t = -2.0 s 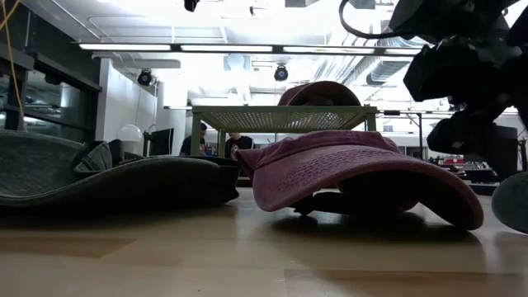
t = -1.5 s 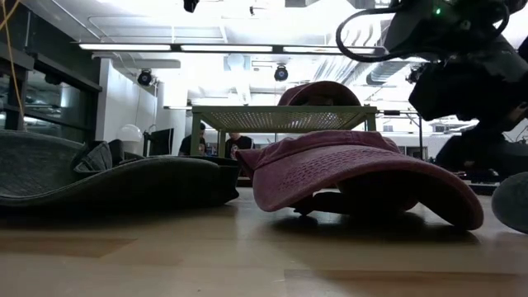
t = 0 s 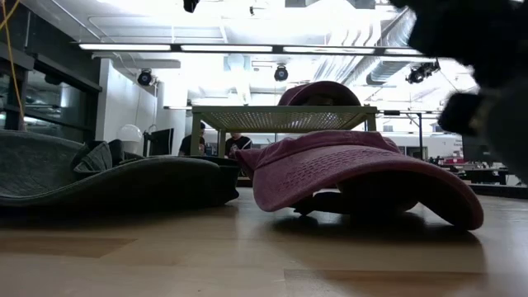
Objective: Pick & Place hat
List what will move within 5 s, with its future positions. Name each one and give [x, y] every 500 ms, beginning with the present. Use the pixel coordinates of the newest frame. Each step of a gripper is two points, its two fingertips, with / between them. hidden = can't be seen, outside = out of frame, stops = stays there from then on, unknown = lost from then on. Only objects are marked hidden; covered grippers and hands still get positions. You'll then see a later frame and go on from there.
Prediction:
dark green baseball cap: [513, 132] [499, 57] [490, 12] hidden hidden hidden hidden hidden hidden hidden hidden

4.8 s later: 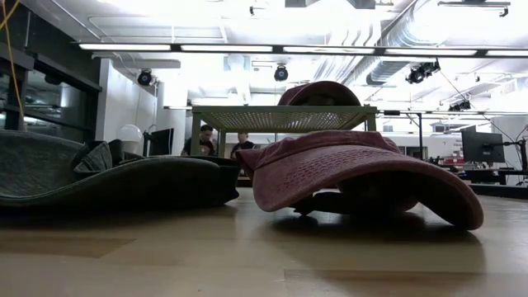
dark green baseball cap: hidden [239, 8] [247, 8] [267, 10] [292, 11] [304, 9] [288, 11] [257, 9] [249, 10] [246, 11] [296, 19]

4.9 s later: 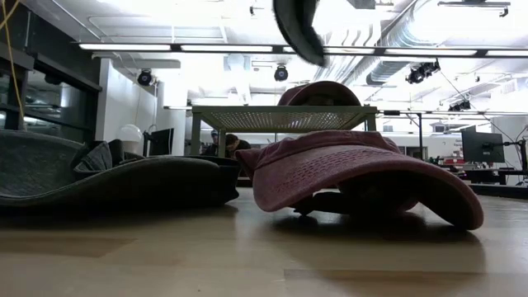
dark green baseball cap: [297, 21] [293, 8] hidden hidden hidden hidden hidden hidden hidden hidden hidden

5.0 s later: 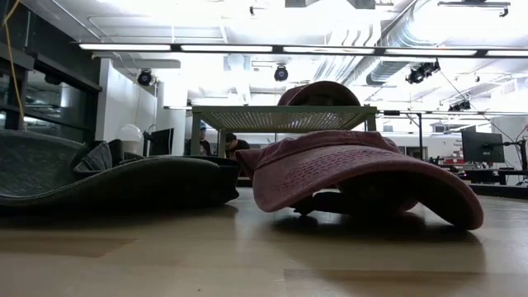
dark green baseball cap: hidden [332, 12] [274, 15] [229, 7] [233, 30] [237, 38] [245, 35] [242, 46] [235, 54] [241, 61] [242, 65]
robot's left gripper: outside outside outside outside outside outside outside outside [249, 14]/[248, 10] [254, 22]/[254, 19] [254, 27]/[254, 24]

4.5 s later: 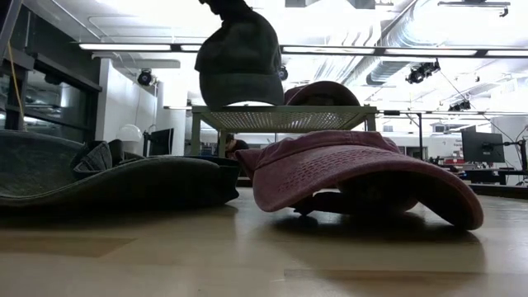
dark green baseball cap: [241, 61] [242, 65] [244, 68] [246, 73] [249, 79] [252, 85] [252, 86] [252, 90] stops
robot's left gripper: [254, 22]/[254, 19] [254, 27]/[254, 24] [259, 29]/[259, 27] [263, 55]/[263, 53] [270, 66]/[269, 65] [266, 70]/[267, 66] [259, 74]/[260, 70] [253, 65]/[256, 62] [251, 62]/[254, 60] [243, 36]/[246, 31] [238, 30]/[239, 23]
robot's right gripper: outside outside outside outside outside outside outside outside outside outside/[347, 1] [343, 36]/[344, 48]

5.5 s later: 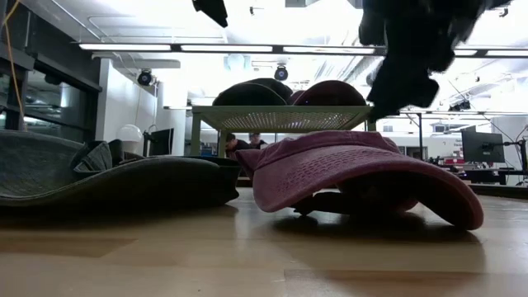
maroon baseball cap: [356, 175] [356, 175] [358, 175] [361, 176] [363, 176] [358, 144] [350, 102] [313, 28] [305, 10] [304, 7] [299, 3]
robot's left gripper: [224, 27]/[224, 19] [220, 27]/[221, 19] [221, 28]/[222, 19] [221, 28]/[223, 20] [221, 28]/[223, 20] [221, 28]/[223, 20] [221, 27]/[223, 19] [221, 27]/[223, 19] [242, 16]/[246, 6] outside outside
robot's right gripper: [359, 107]/[361, 125] [347, 140]/[353, 158] [345, 142]/[349, 160] [342, 160]/[346, 176] [345, 166]/[347, 171] [330, 133]/[330, 134] [331, 40]/[331, 40] outside outside outside outside

